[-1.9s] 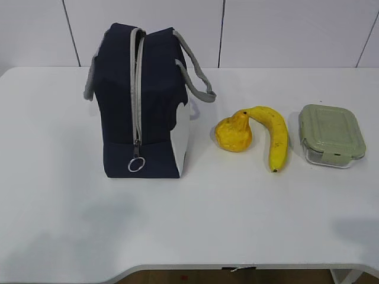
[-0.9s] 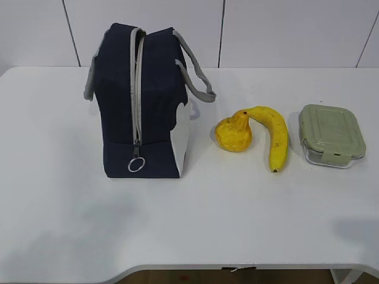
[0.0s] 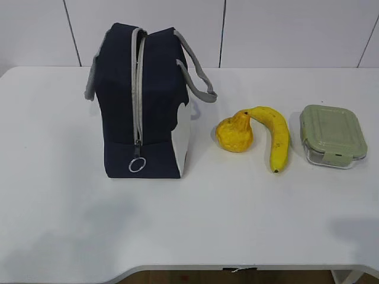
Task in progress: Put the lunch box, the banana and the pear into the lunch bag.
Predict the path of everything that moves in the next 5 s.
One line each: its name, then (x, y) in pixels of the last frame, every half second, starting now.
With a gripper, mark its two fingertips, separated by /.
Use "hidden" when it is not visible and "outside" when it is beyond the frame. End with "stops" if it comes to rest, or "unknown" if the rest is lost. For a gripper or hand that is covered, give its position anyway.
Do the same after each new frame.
robot's right gripper: outside outside outside outside outside outside outside outside outside outside (372, 123)/outside

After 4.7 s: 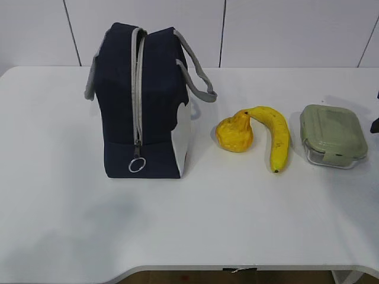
lunch box with green lid: (332, 135) (332, 135) (332, 135) (332, 135) (332, 135) (331, 135) (334, 134) (339, 134) stops
robot's right gripper: (378, 129)/outside (372, 120)/outside (364, 124)/outside (359, 126)/(376, 135) (352, 137)/(374, 148) (348, 132)/(368, 143) (350, 132)/(369, 145) (358, 132)/(374, 149) (360, 129)/(374, 146) (355, 129)/(368, 148) (356, 130)/(366, 145)

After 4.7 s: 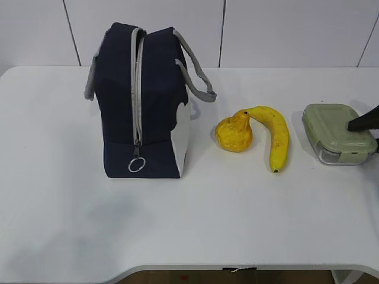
lunch box with green lid: (339, 134) (336, 133) (334, 132) (333, 121) (325, 104) (317, 86) (310, 73) (308, 65) (308, 64) (305, 64) (298, 64)
robot's left gripper: outside outside outside outside outside outside outside (19, 34)/(33, 40) (26, 24)/(41, 29) (54, 28)/(67, 30) (94, 33)/(110, 32)
robot's right gripper: (355, 129)/(368, 147) (356, 131)/(365, 145) (356, 132)/(364, 143) (354, 121)/(361, 132) (345, 98)/(351, 109) (336, 84)/(342, 96) (331, 74)/(336, 86) (329, 65)/(334, 77) (329, 65)/(334, 77) (328, 64)/(334, 76) (321, 64)/(327, 76)

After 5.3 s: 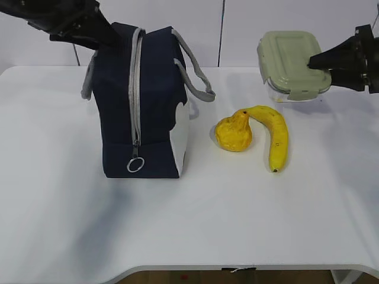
lunch box with green lid: (293, 66) (291, 67) (278, 63) (249, 49) (219, 35) (194, 25) (180, 23) (167, 22) (163, 31) (163, 49) (166, 64)
robot's left gripper: (100, 43)/(116, 41) (103, 48)/(122, 44) (106, 57)/(124, 52) (112, 55)/(118, 53) (114, 56)/(116, 55) (114, 57)/(117, 56) (114, 57)/(117, 57) (111, 57)/(114, 56) (111, 54)/(113, 53) (114, 54)/(116, 54) (114, 54)/(116, 53)
robot's right gripper: (313, 66)/(319, 77) (310, 68)/(316, 79) (310, 67)/(316, 78) (286, 51)/(292, 63) (248, 21)/(254, 34) (218, 7)/(225, 21) (193, 9)/(201, 23) (193, 12)/(202, 25) (192, 22)/(200, 34) (186, 46)/(195, 55) (191, 66)/(201, 73)

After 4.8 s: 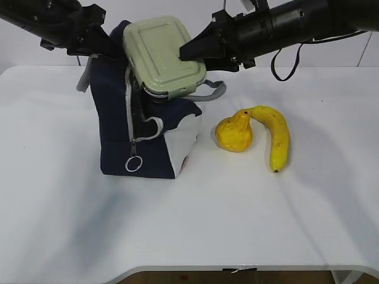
lunch box with green lid: (164, 58) (169, 70) (160, 40) (159, 31) (157, 22) (156, 25) (162, 45) (165, 63) (158, 82) (150, 95) (146, 105)
navy lunch bag: (143, 107) (143, 108) (140, 105) (138, 103) (137, 101) (137, 100) (141, 98) (144, 97) (146, 98) stops
robot's left gripper: (114, 54)/(116, 53) (114, 54)/(116, 53) (111, 54)/(113, 53) (110, 54)/(112, 53) (110, 48)/(112, 47) (112, 47)/(113, 47) (112, 44)/(114, 43) (114, 42)/(115, 41) stops
robot's right gripper: (189, 56)/(198, 65) (190, 68)/(201, 75) (186, 35)/(196, 44) (186, 18)/(196, 28) (184, 5)/(194, 16) (183, 15)/(192, 26) (186, 40)/(196, 48) (189, 56)/(199, 63) (176, 78)/(187, 82) (166, 89)/(178, 94) (164, 101)/(176, 106)

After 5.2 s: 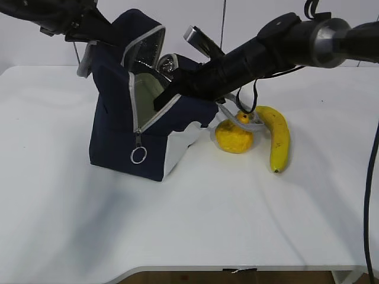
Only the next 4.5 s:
lunch box with green lid: (144, 109) (143, 116) (142, 119) (142, 121) (141, 124) stops
robot's right gripper: (163, 105)/(174, 109) (163, 117)/(175, 121) (162, 119)/(175, 123) (160, 119)/(174, 125) (154, 88)/(168, 95) (165, 55)/(178, 64) (221, 37)/(234, 45) (261, 82)/(278, 85) (273, 116)/(291, 118) (274, 130)/(294, 131)

